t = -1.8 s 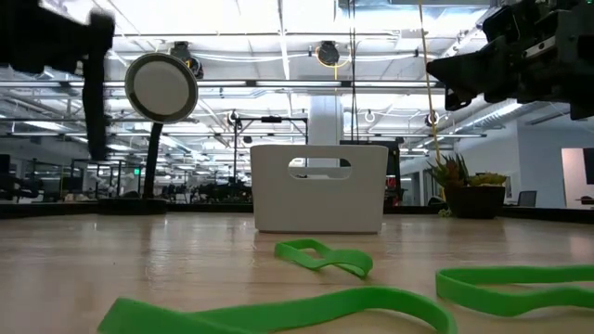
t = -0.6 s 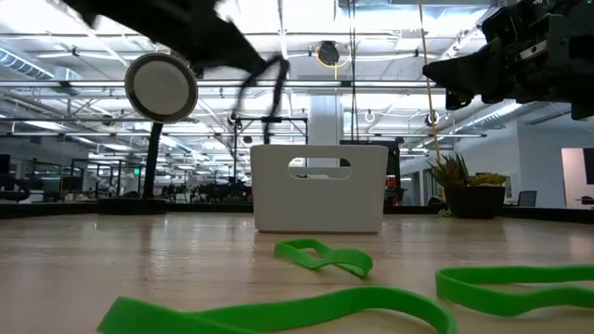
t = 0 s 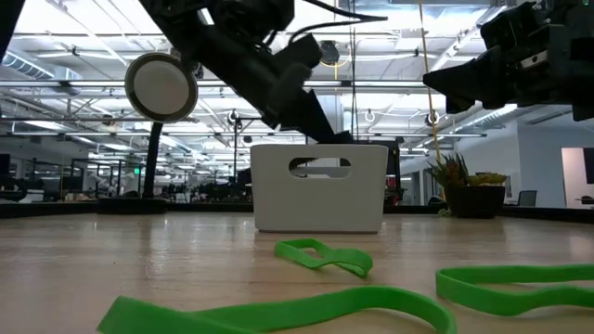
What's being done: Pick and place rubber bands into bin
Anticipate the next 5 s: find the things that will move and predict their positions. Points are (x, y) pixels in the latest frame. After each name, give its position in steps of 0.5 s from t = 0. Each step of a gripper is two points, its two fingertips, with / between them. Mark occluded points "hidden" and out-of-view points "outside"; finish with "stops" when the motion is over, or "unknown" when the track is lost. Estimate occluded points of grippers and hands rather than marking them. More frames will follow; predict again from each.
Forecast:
black rubber band: (323, 157) (334, 127) (329, 151) hidden hidden hidden hidden hidden hidden hidden hidden
robot's left gripper: (336, 140)/(336, 140) (363, 104)/(363, 104) (332, 140)/(332, 140) (318, 156)/(320, 159) (311, 79)/(312, 76) (205, 10)/(204, 9) (146, 35)/(145, 35) (117, 58)/(117, 58) (123, 66)/(119, 65) stops
robot's right gripper: (424, 77)/(424, 77) (423, 74)/(423, 74) (424, 75)/(424, 75) (424, 74)/(424, 74) (424, 76)/(424, 76) (424, 75)/(424, 75) (424, 79)/(424, 79) (424, 80)/(424, 80) (424, 76)/(424, 76) (399, 39)/(398, 40) outside/(448, 18)

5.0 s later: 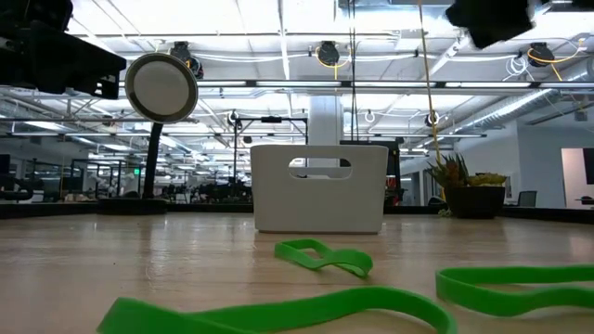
green rubber band: (525, 289) (525, 289) (524, 288) (521, 285) (486, 175) (426, 24) (461, 58) (460, 83) (397, 115) (334, 148) hidden
robot's left gripper: (124, 65)/(118, 63) (128, 61)/(121, 59) (127, 63)/(121, 61) (128, 63)/(121, 61) (127, 64)/(121, 62) (127, 69)/(121, 67) (132, 78)/(126, 77) stops
robot's right gripper: outside/(448, 18) (511, 81)/(428, 103) (592, 290)/(462, 257) (546, 318)/(492, 298) (433, 110)/(433, 110) outside (438, 52)/(438, 52) (448, 82)/(448, 82) (378, 53)/(378, 53) (318, 125)/(318, 125) (314, 139)/(314, 140)

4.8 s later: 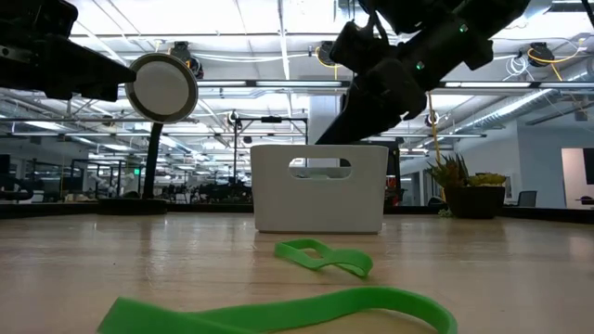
robot's left gripper: (135, 77)/(131, 76) (135, 77)/(131, 76) (135, 77)/(131, 76) (135, 78)/(130, 77) (134, 79)/(129, 78) outside (29, 67)/(4, 61) outside outside outside outside
robot's right gripper: (318, 148)/(317, 148) (312, 113)/(312, 118) (351, 6)/(348, 10) (408, 24)/(408, 24) (434, 69)/(434, 69) (435, 76)/(435, 76) stops

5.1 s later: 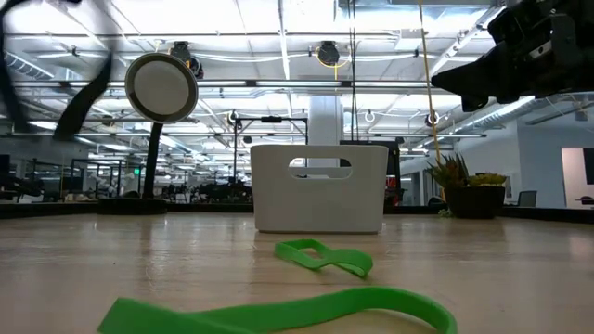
black rubber band: (54, 71) (75, 68) (99, 72) (143, 74) (212, 74) (296, 128) hidden hidden hidden hidden hidden
robot's left gripper: outside outside (90, 54)/(90, 54) (133, 27)/(133, 27) (238, 57)/(237, 57) (325, 109)/(325, 109) (300, 176)/(300, 176) (307, 156)/(306, 159) (264, 11)/(261, 7) outside outside

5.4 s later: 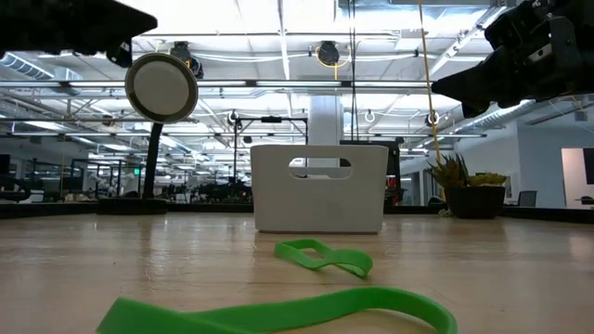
green rubber band: hidden hidden hidden hidden hidden hidden hidden hidden (436, 3) (423, 6) (420, 25)
robot's left gripper: (156, 23)/(156, 23) (151, 50)/(151, 49) (152, 59)/(151, 58) (152, 62)/(150, 60) (153, 62)/(150, 60) (153, 70)/(149, 68) (153, 71)/(149, 69) (153, 71)/(149, 69) (153, 71)/(149, 69) (152, 79)/(149, 77) (154, 82)/(151, 80)
robot's right gripper: (434, 84)/(434, 84) (433, 77)/(433, 77) (416, 20)/(408, 26) outside/(461, 3) outside outside outside outside outside outside (438, 38)/(438, 38)

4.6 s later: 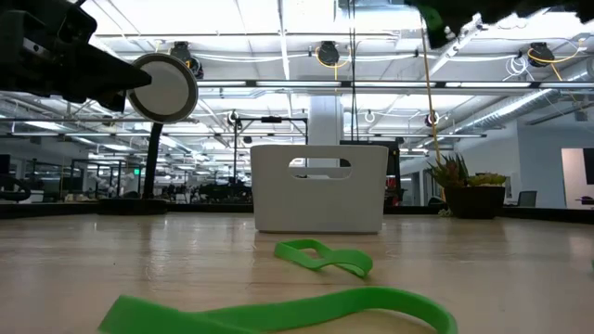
green rubber band: (420, 6) (420, 30) (420, 53) (373, 99) (314, 151) (316, 176) (317, 176) hidden hidden hidden hidden
robot's left gripper: (152, 80)/(148, 78) (155, 82)/(152, 81) (155, 84)/(152, 82) (155, 81)/(153, 79) (155, 81)/(153, 80) (155, 84)/(152, 83) (155, 84)/(152, 83) (154, 87)/(152, 86) stops
robot's right gripper: outside (441, 49)/(441, 49) (426, 53)/(426, 53) (354, 78)/(354, 78) (315, 148)/(315, 148) (316, 170)/(315, 171) (324, 172)/(323, 177) (307, 124)/(306, 126) outside/(391, 19) outside (437, 12)/(437, 12)

